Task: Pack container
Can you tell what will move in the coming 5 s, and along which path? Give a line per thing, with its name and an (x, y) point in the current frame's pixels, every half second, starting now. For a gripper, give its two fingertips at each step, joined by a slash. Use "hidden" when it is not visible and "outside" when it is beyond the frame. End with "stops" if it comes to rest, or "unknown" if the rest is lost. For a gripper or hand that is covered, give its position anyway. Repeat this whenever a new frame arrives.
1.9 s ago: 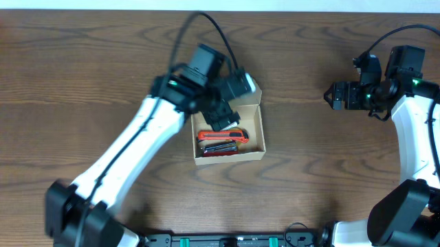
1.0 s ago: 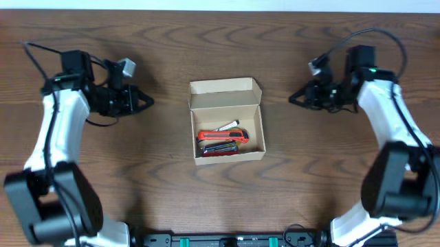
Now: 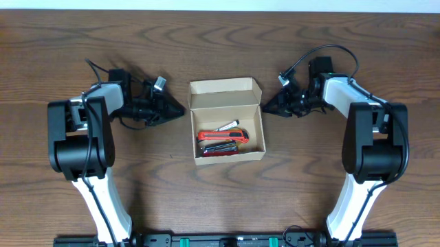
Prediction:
cardboard box with hinged lid: (227, 121) (228, 120) (226, 114) (229, 111) (232, 119) (230, 134) stops
robot's left gripper: (183, 113)/(183, 113) (196, 105)/(196, 105) (197, 103)/(197, 103) (203, 91)/(203, 91) (204, 92)/(204, 92) (198, 106)/(198, 106) (166, 94)/(181, 103) (126, 90)/(152, 97) (128, 87)/(154, 94) stops
robot's right gripper: (263, 109)/(263, 109) (257, 101)/(257, 101) (254, 95)/(254, 95) (251, 91)/(251, 91) (249, 96)/(249, 96) (248, 99)/(248, 102) (251, 77)/(249, 77) (251, 64)/(249, 62) (258, 73)/(257, 83) (270, 89)/(273, 98) (289, 102)/(302, 99)

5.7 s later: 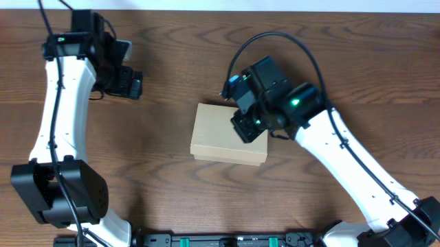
robot's left gripper: (107, 85)/(140, 91) (101, 86)/(135, 91) (101, 86)/(135, 91) (103, 86)/(136, 90) (104, 83)/(137, 87) (111, 76)/(144, 84) (118, 130)/(153, 140) (122, 136)/(157, 149) stops
robot's right gripper: (235, 125)/(235, 125) (235, 141)/(235, 141) (235, 154)/(235, 154) (231, 148)/(232, 148) (262, 86)/(293, 74) (313, 74)/(348, 68) (310, 132)/(344, 131) (307, 150)/(342, 151) (307, 150)/(342, 151) (308, 147)/(344, 146) (301, 140)/(338, 135)

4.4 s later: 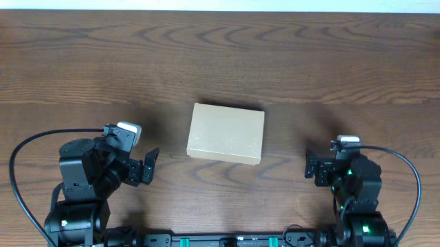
robot's left gripper: (123, 136)/(157, 149) (123, 137)/(157, 150) (123, 136)/(157, 150) (123, 137)/(157, 150) (123, 136)/(157, 150) (123, 136)/(157, 150) (123, 160)/(159, 175) (120, 142)/(157, 154) (101, 144)/(139, 146) stops
robot's right gripper: (308, 150)/(343, 150) (302, 138)/(340, 134) (299, 143)/(335, 137) (304, 141)/(341, 138) stops

